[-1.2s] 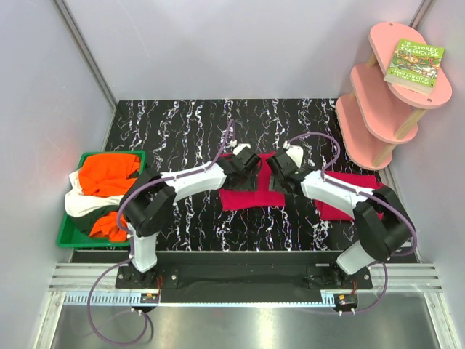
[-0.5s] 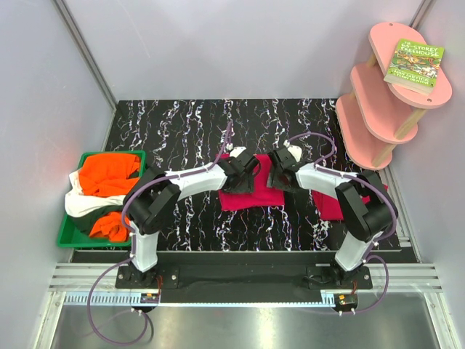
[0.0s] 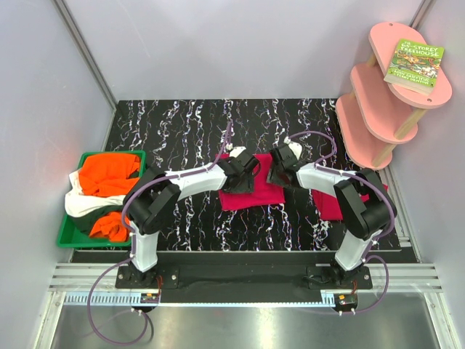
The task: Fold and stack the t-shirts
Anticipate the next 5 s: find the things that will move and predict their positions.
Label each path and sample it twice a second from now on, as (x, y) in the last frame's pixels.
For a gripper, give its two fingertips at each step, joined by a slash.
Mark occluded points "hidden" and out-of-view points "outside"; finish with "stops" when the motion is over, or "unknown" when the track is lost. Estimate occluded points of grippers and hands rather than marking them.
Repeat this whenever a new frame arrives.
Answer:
folded red t-shirt: (251, 181) (251, 181) (252, 183) (257, 183) (266, 182) (286, 179) (323, 187) (337, 192) (341, 195) (345, 198) (347, 199)
robot's left gripper: (233, 191)/(248, 191) (232, 191)/(248, 191) (233, 191)/(249, 190) (234, 191)/(250, 190) (223, 187)/(247, 184) (212, 205)/(237, 204) (213, 209)/(237, 209) (214, 211)/(238, 212) (213, 212)/(238, 213) (212, 214)/(236, 216) (211, 215)/(235, 217)
robot's right gripper: (271, 180)/(282, 183) (275, 183)/(277, 184) (282, 190)/(282, 190) (284, 192)/(284, 192) (293, 180)/(293, 180) (308, 164)/(308, 164) (335, 168)/(335, 168) (356, 177)/(356, 177) (368, 193)/(368, 193) (377, 199)/(377, 199) (377, 205)/(377, 205)

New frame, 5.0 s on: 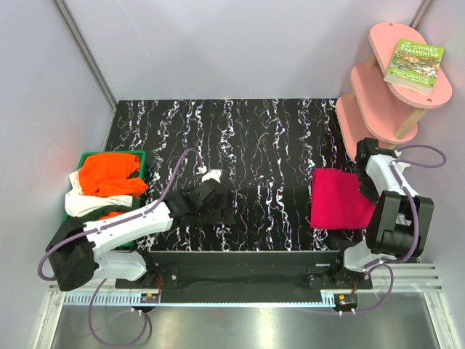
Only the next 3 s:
robot's left gripper: (211, 215)/(235, 217) (211, 215)/(235, 218) (213, 216)/(237, 219) (213, 216)/(237, 219) (213, 215)/(236, 218) (212, 213)/(235, 216) (194, 199)/(220, 200)
robot's right gripper: (377, 205)/(377, 205) (374, 177)/(389, 193) (358, 188)/(358, 188) (359, 206)/(359, 206) (351, 202)/(351, 202) (326, 161)/(336, 169) (254, 172)/(268, 169)

